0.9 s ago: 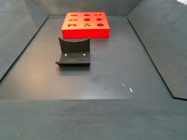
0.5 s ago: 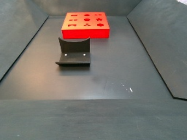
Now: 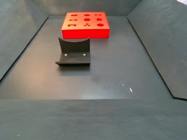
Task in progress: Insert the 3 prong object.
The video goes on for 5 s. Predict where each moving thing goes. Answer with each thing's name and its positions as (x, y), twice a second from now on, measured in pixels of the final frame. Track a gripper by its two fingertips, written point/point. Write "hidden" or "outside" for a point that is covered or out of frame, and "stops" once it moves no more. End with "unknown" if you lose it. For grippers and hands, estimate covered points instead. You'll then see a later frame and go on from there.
brown three-prong peg: hidden hidden hidden (93, 7) (87, 8) (83, 6) (83, 10) (86, 9) (86, 10) (87, 11) (87, 14)
robot gripper: outside outside outside (87, 3)/(96, 3) (82, 4)/(90, 3) outside (78, 6)/(86, 6) (81, 5)/(89, 5) (80, 6)/(89, 5) (81, 8)/(89, 7) (82, 12)/(90, 11)

